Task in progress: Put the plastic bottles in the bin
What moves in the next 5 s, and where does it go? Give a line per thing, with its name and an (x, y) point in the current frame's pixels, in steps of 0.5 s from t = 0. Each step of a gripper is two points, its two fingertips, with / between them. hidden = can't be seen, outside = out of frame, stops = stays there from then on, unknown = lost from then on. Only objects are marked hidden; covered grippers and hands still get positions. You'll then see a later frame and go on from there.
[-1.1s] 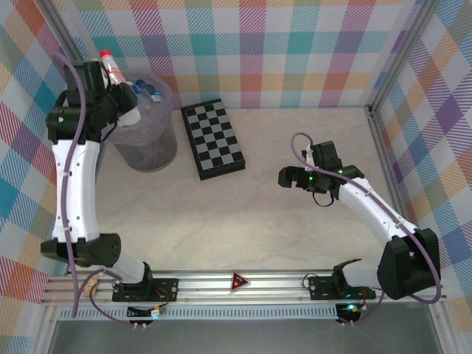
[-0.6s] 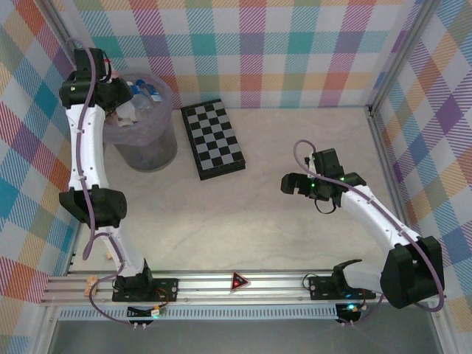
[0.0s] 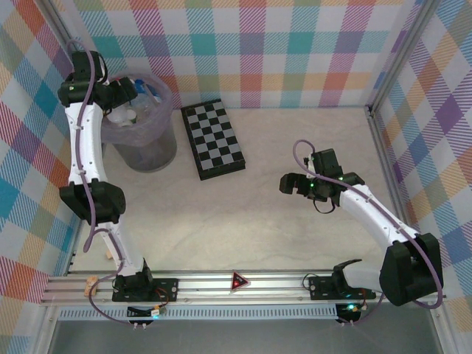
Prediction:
robot's left gripper: (105, 105)/(128, 93) (102, 88)/(117, 80) (119, 94)/(132, 88) (117, 94)/(132, 87) (106, 90)/(129, 81) (134, 142)/(165, 139) (143, 193)/(170, 189) (143, 180)/(168, 176) (143, 175)/(168, 170) stops
robot's right gripper: (284, 186)/(307, 191) (283, 186)/(306, 191) (282, 187)/(306, 192) (282, 187)/(306, 192) (286, 182)/(310, 186) (298, 156)/(326, 158) (308, 163)/(335, 163) (309, 171)/(335, 171) (315, 172)/(340, 173) stops

